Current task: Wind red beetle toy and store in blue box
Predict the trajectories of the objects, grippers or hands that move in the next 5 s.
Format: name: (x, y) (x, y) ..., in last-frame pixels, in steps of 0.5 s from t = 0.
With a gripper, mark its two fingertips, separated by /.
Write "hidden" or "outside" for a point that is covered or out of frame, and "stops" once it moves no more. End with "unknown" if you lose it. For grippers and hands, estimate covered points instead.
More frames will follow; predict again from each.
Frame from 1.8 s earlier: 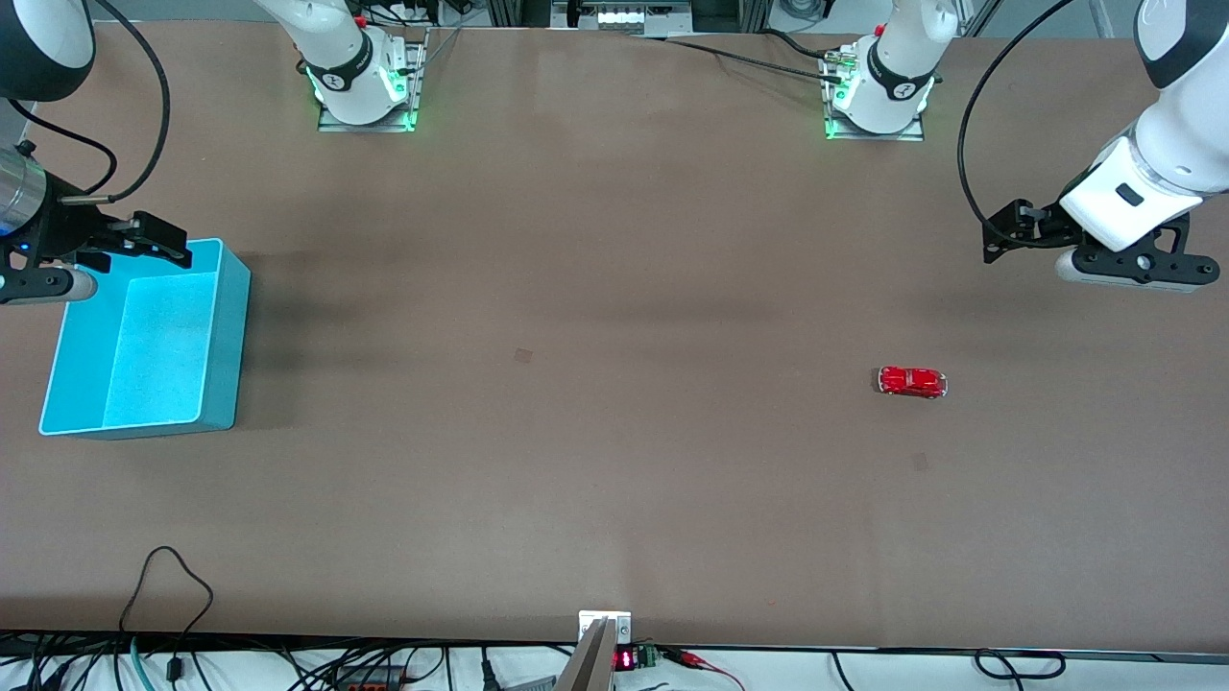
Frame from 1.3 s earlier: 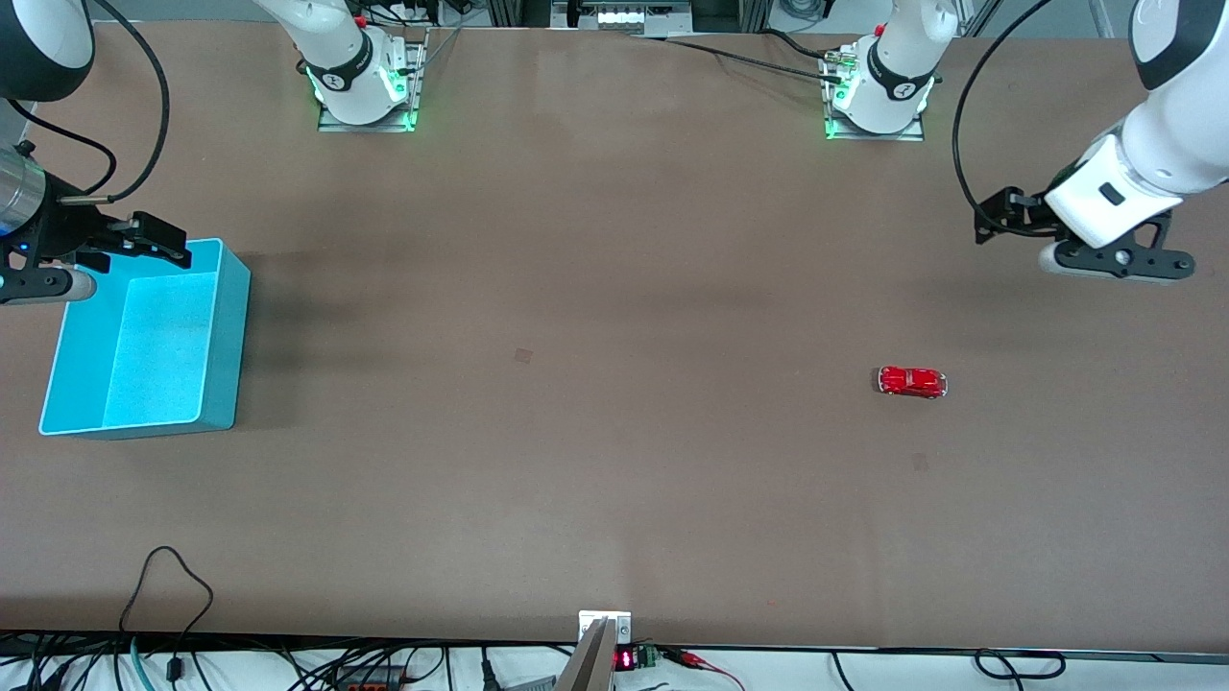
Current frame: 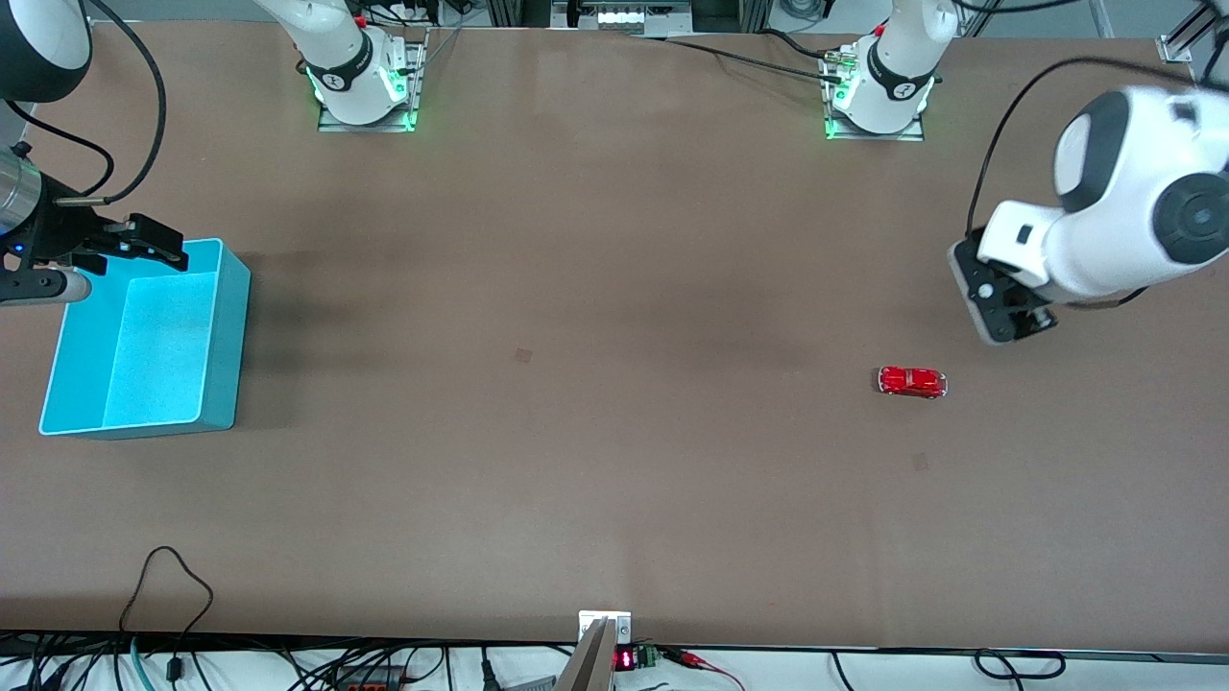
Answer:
red beetle toy car: (912, 382) (912, 382) (912, 382) (912, 382) (912, 382) (927, 382) (954, 382) (966, 381) (978, 380) (903, 374) (715, 360)
robot's left gripper: (967, 261)/(992, 318) (938, 336)/(951, 389) (922, 354)/(930, 404) (911, 356)/(917, 398) (912, 369)/(915, 389) (914, 369)/(917, 389) (958, 370)/(962, 390) (991, 369)/(995, 389) (1001, 368)/(1005, 388) (1014, 353)/(1024, 400) (1020, 330)/(1031, 383)

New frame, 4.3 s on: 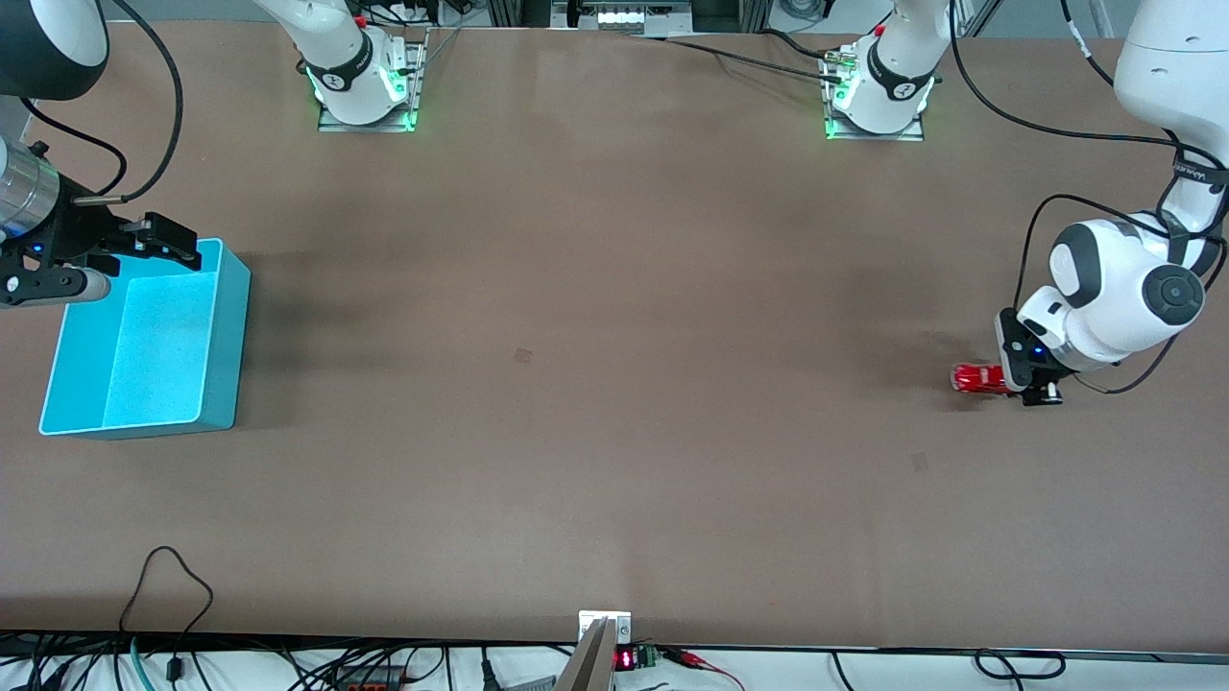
red beetle toy car: (985, 380) (798, 366) (611, 353) (464, 341) (316, 329) (284, 326) stops
robot's left gripper: (1006, 362)/(1013, 395) (1016, 342)/(1026, 393) (1032, 318)/(1050, 373) (1037, 290)/(1068, 345) (1019, 264)/(1068, 311) (985, 251)/(1051, 282) (962, 255)/(1034, 272) (976, 260)/(1049, 269) stops
robot's right gripper: (121, 269)/(194, 263) (121, 269)/(194, 263) (121, 269)/(194, 264) (137, 288)/(208, 282) (154, 296)/(221, 286) (204, 298)/(263, 283) (229, 298)/(275, 266) (232, 336)/(257, 289) (261, 344)/(278, 298) (279, 335)/(295, 293) (282, 332)/(290, 313)

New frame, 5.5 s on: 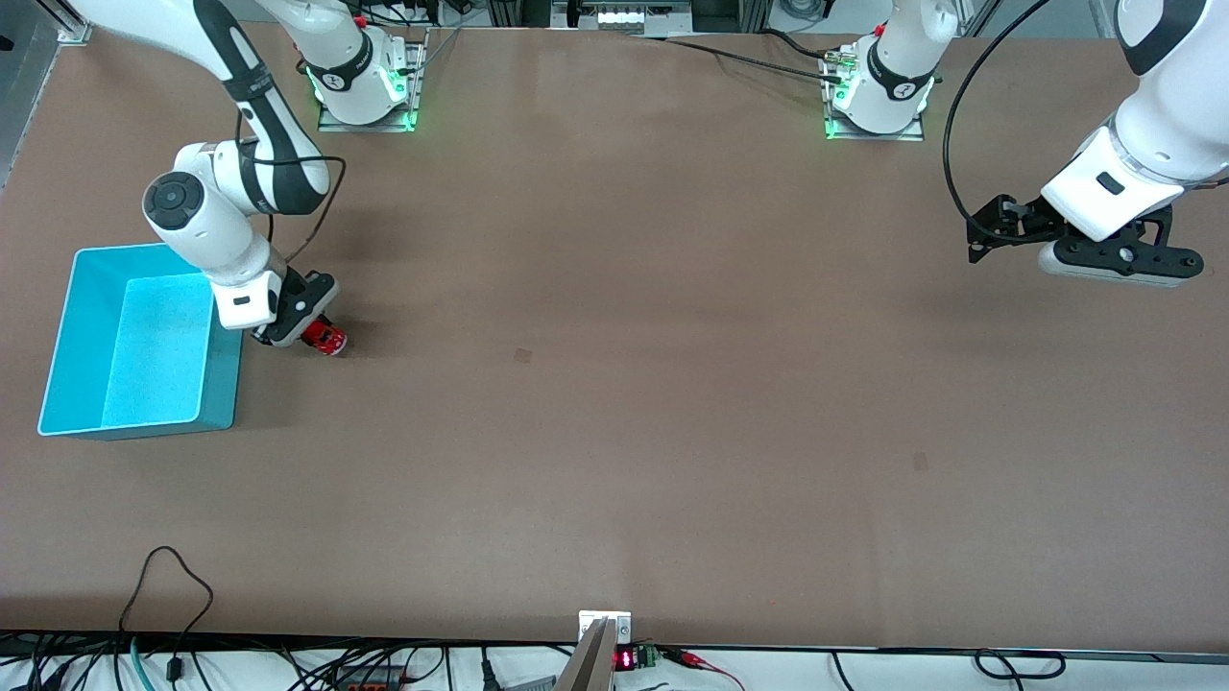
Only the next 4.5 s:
red beetle toy car: (319, 332) (266, 332) (187, 302) (155, 281) (173, 292) stops
robot's right gripper: (307, 342)/(323, 325) (255, 338)/(279, 328) (166, 305)/(191, 301) (139, 287)/(163, 285) (159, 297)/(181, 296) (139, 302)/(179, 299) (74, 330)/(137, 320) (48, 298)/(121, 291) (35, 259)/(113, 252) (37, 258)/(115, 251)

